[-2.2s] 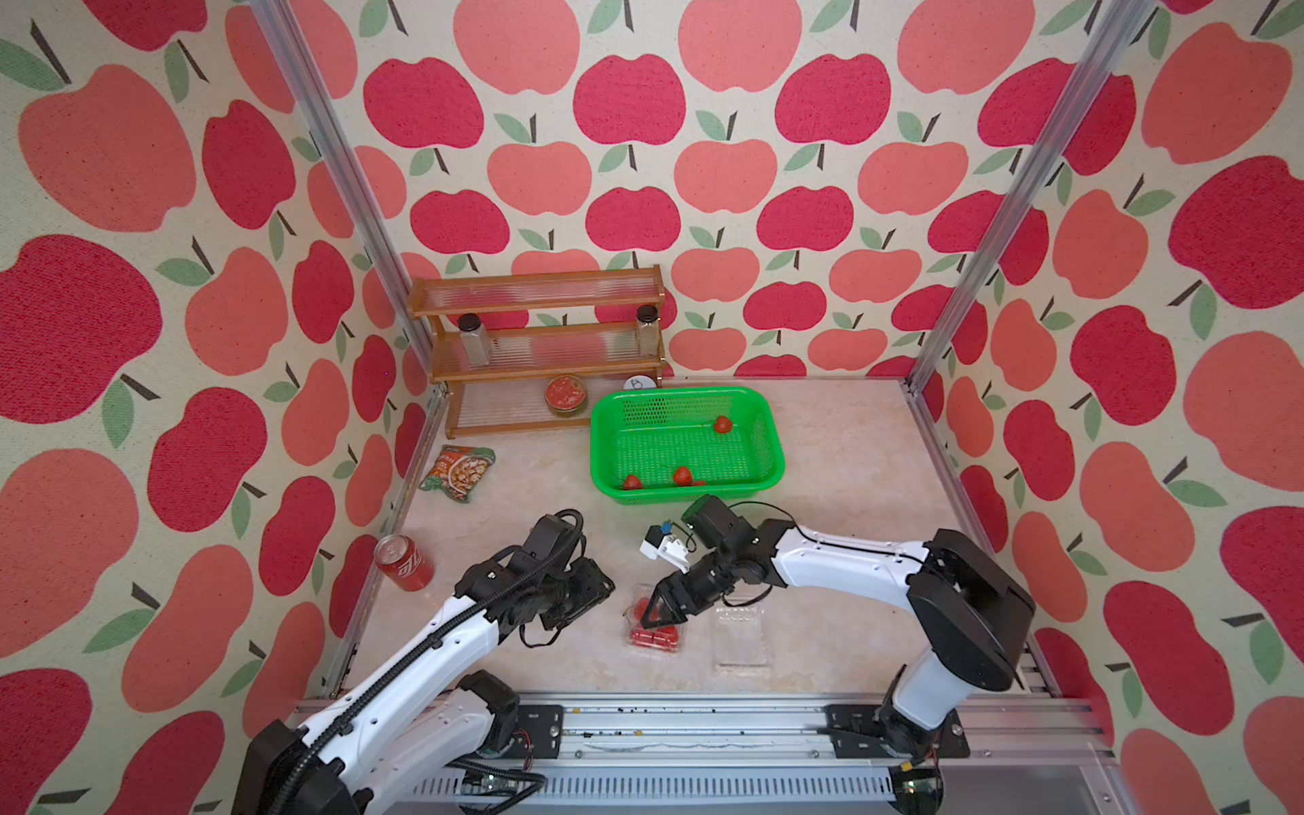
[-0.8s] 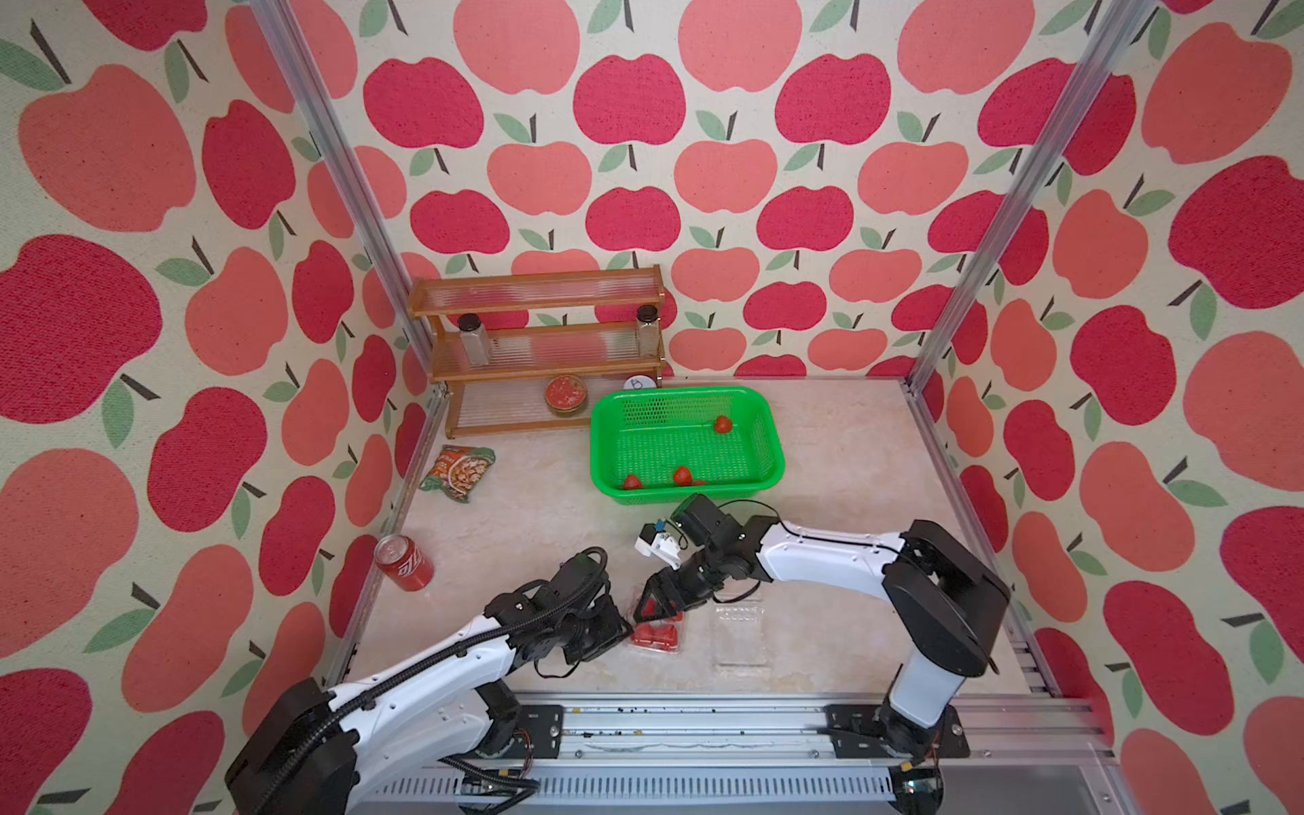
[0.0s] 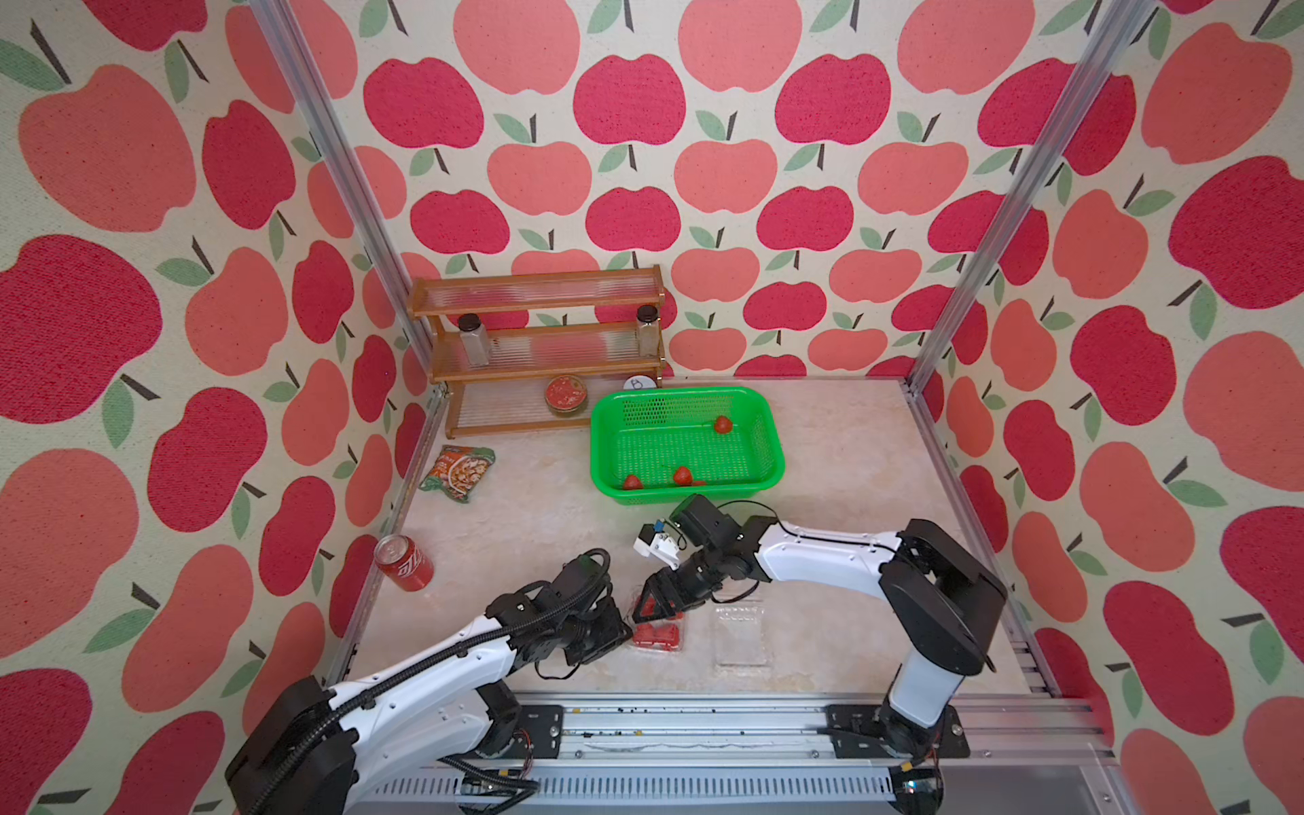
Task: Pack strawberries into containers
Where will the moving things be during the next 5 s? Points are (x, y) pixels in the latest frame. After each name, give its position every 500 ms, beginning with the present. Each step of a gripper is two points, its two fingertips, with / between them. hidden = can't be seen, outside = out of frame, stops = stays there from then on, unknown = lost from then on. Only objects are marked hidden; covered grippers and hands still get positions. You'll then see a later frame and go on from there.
robot's left gripper: (622, 641)/(629, 636) (624, 642)/(629, 639) (618, 648)/(637, 638) (609, 647)/(632, 636) (621, 647)/(637, 640) (625, 646)/(640, 640) (624, 648)/(641, 643) (629, 652)/(647, 647) stops

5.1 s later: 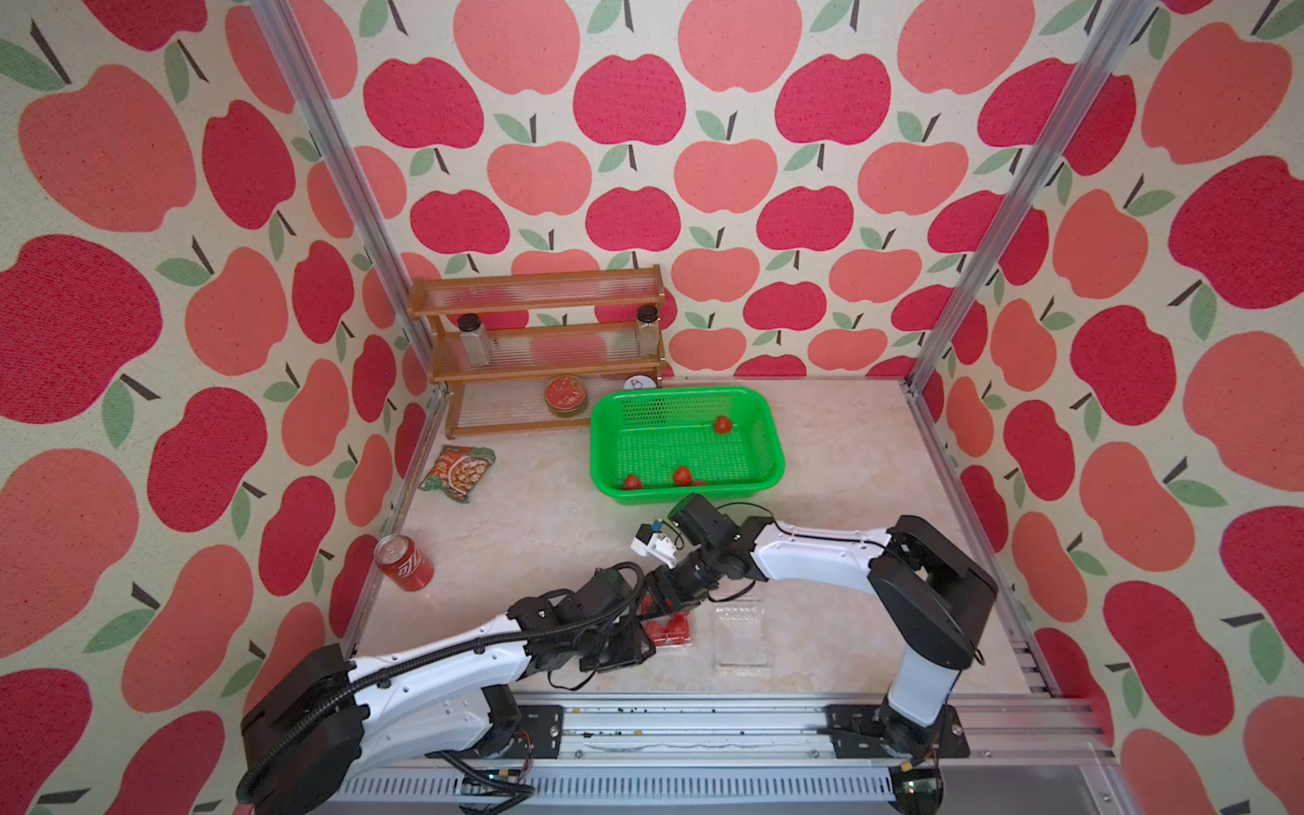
open clear clamshell: (740, 615) (740, 615) (740, 615) (740, 615) (740, 612) (740, 597) (740, 578) stops
robot's left gripper: (634, 656)/(651, 652) (637, 660)/(651, 657) (632, 640)/(656, 636) (647, 609)/(673, 607) (640, 593)/(666, 590) (638, 588)/(664, 584) (640, 589)/(666, 585) (658, 590)/(684, 589) stops
robot's right gripper: (631, 618)/(650, 614) (631, 617)/(650, 613) (633, 614)/(651, 611) (681, 606)/(701, 604) (695, 688)/(718, 682) (705, 683)/(732, 685) (707, 625)/(733, 628) (694, 643)/(718, 643) (683, 640)/(707, 641) (679, 634)/(694, 635) (679, 636)/(690, 637)

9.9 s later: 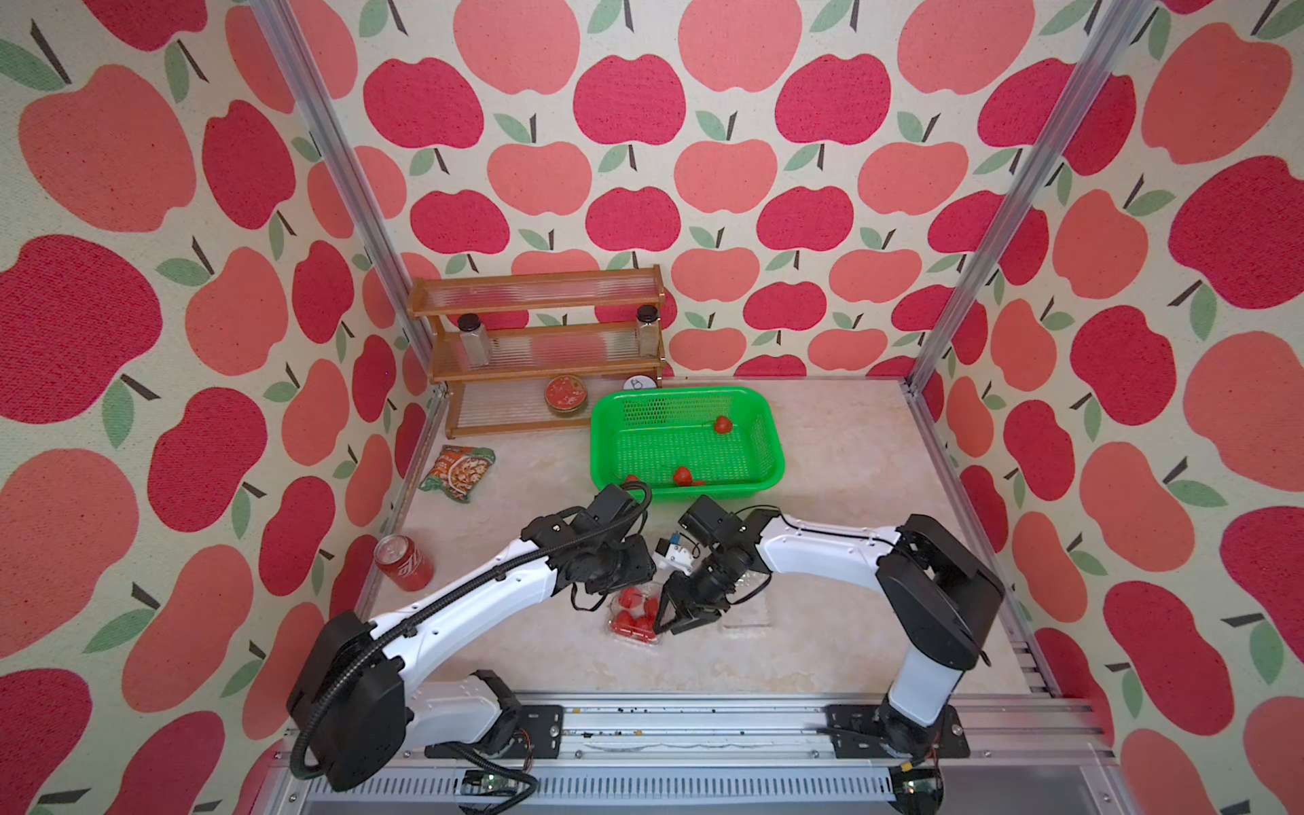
clear clamshell filled with strawberries: (638, 613) (619, 605) (593, 603) stops
robot's left gripper: (629, 577)/(653, 570) (594, 569)/(617, 558) (584, 568)/(608, 557) (607, 567)/(632, 558) (653, 563)/(683, 556) (670, 538)/(699, 530) (643, 521)/(670, 508) (633, 532)/(660, 519) (625, 532)/(651, 518) stops
robot's right gripper: (655, 631)/(672, 632) (627, 607)/(646, 608) (598, 585)/(616, 586) (645, 576)/(664, 579) (734, 505)/(757, 509) (715, 437)/(738, 436) (690, 476)/(714, 470) (689, 488)/(713, 481) (690, 494)/(712, 486) (691, 492)/(707, 487) (698, 458)/(714, 455)

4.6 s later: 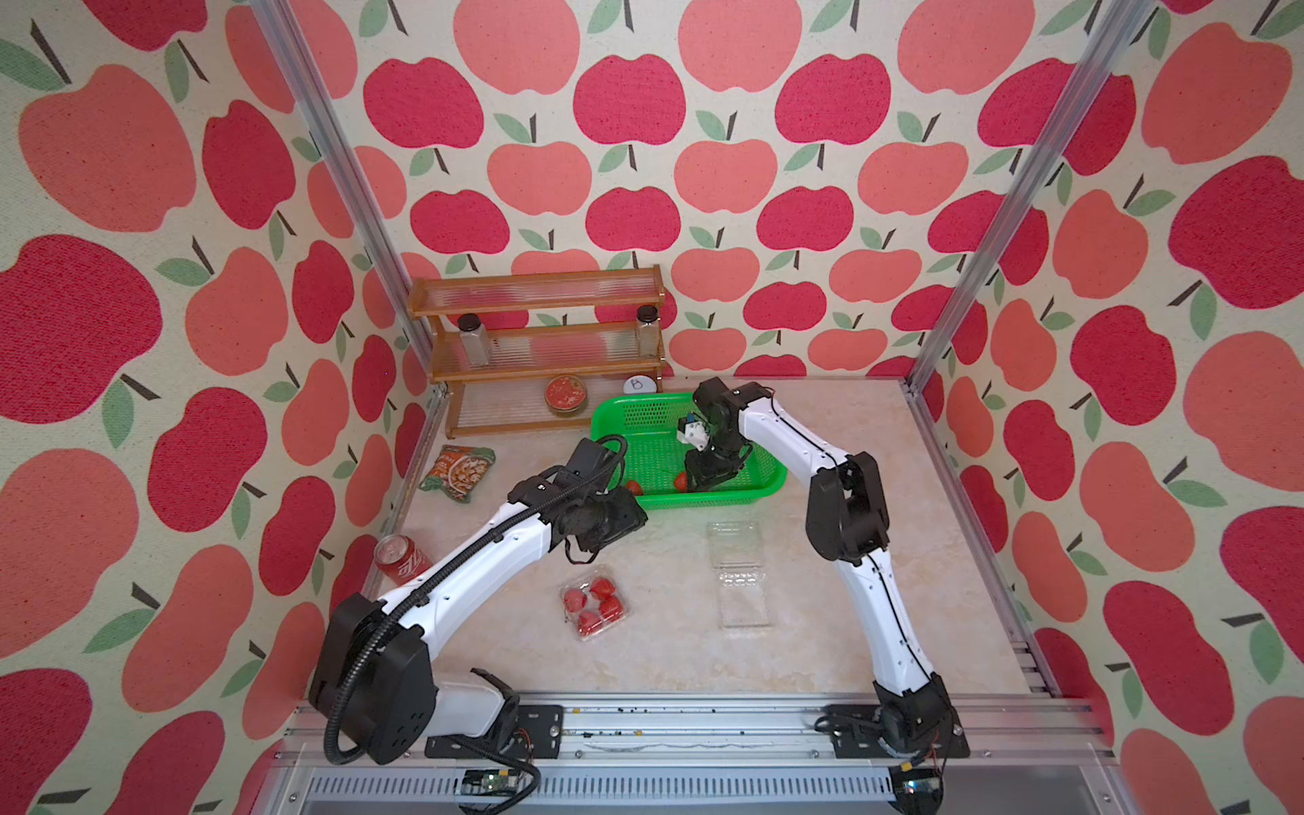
red strawberry: hidden hidden hidden hidden hidden hidden (726, 474) (740, 565) (748, 599) stops
robot's left gripper: (618, 533)/(644, 518) (617, 534)/(643, 519) (617, 535)/(644, 521) (617, 535)/(644, 521) (617, 535)/(644, 521) (616, 535)/(643, 520) (616, 535)/(643, 520) (626, 526)/(654, 512) (638, 519)/(665, 506) (659, 458)/(686, 443) (687, 437)/(707, 425)
robot's right gripper: (690, 490)/(705, 486) (698, 454)/(716, 452) (704, 472)/(723, 471) (705, 482)/(720, 483) (709, 481)/(709, 482) (708, 466)/(709, 466) (726, 431)/(726, 431) (741, 552)/(741, 552) (733, 580)/(748, 579) (741, 482)/(763, 483) (755, 473)/(774, 478)

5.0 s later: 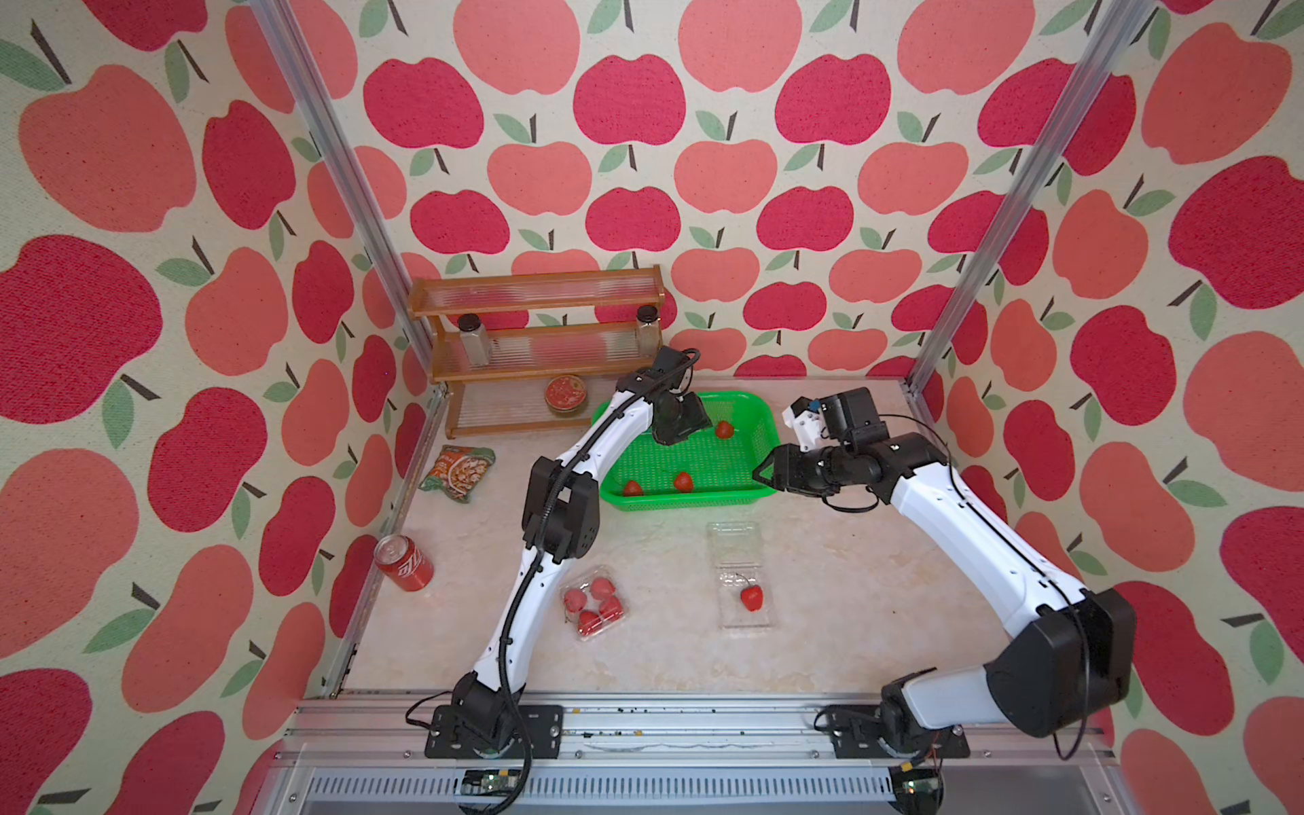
red strawberry: (723, 428) (723, 428) (723, 428) hidden hidden hidden (740, 450) stops
robot's left gripper: (689, 435)/(710, 424) (682, 429)/(701, 418) (686, 431)/(704, 422) (686, 431)/(705, 422) (700, 443)/(720, 436) (703, 447)/(723, 442) (711, 442)/(729, 437) (715, 443)/(731, 438) (719, 444)/(733, 440) stops
robot's right gripper: (754, 474)/(774, 479) (755, 474)/(772, 480) (731, 466)/(746, 470) (712, 489)/(728, 490) (709, 511)/(724, 510) (738, 462)/(752, 465) (740, 473)/(752, 477) stops

